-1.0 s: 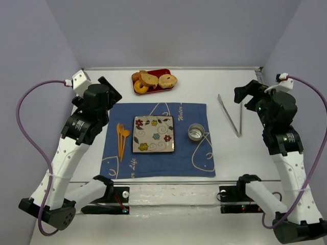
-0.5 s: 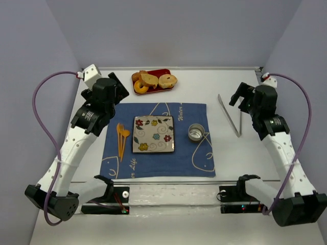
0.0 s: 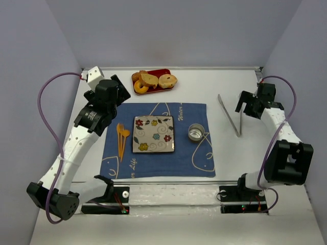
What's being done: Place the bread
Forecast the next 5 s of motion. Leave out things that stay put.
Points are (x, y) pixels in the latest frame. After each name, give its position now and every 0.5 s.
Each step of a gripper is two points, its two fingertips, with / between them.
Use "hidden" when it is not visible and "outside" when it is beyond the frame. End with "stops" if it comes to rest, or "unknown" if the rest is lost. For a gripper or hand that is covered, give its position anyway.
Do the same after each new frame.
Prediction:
metal tongs: (233, 114) (233, 114) (233, 114) (233, 114) (234, 111) (230, 89) (196, 84) (188, 84) (182, 86) (180, 85) (182, 74)
round pale bread: (168, 81) (168, 81) (168, 81) (168, 81) (168, 81) (168, 81) (168, 81) (168, 81) (168, 81) (166, 80) (164, 68)
robot's left gripper: (105, 100)/(123, 90) (106, 100)/(124, 90) (107, 100)/(124, 90) (106, 100)/(123, 90) (99, 99)/(117, 88) stops
robot's right gripper: (238, 110)/(255, 115) (231, 119)/(246, 120) (229, 123)/(244, 123) (226, 121)/(241, 120) (231, 117)/(237, 116) (231, 89)/(237, 88) (194, 86)/(201, 87) (186, 85)/(195, 89) (179, 88)/(186, 93) (179, 87)/(181, 89) (180, 79)/(183, 80)

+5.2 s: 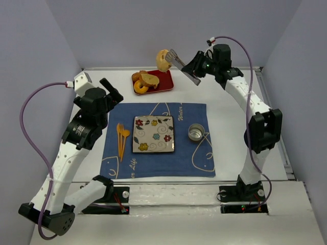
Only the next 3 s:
metal tongs: (182, 67) (180, 102) (179, 133) (178, 125) (203, 109) (238, 111) (240, 122)
round pale bread: (163, 61) (153, 101) (151, 139) (156, 136) stops
robot's left gripper: (99, 101)/(116, 90) (99, 101)/(116, 90) (103, 100)/(120, 89) (101, 99)/(118, 89) (103, 100)/(120, 90) (102, 100)/(120, 90) (105, 101)/(122, 90)
robot's right gripper: (181, 70)/(184, 71) (179, 111)/(181, 112) (180, 136)/(182, 136) (177, 128)/(185, 128) (202, 100)/(210, 102) (237, 117)/(247, 121) (236, 111)/(252, 120)

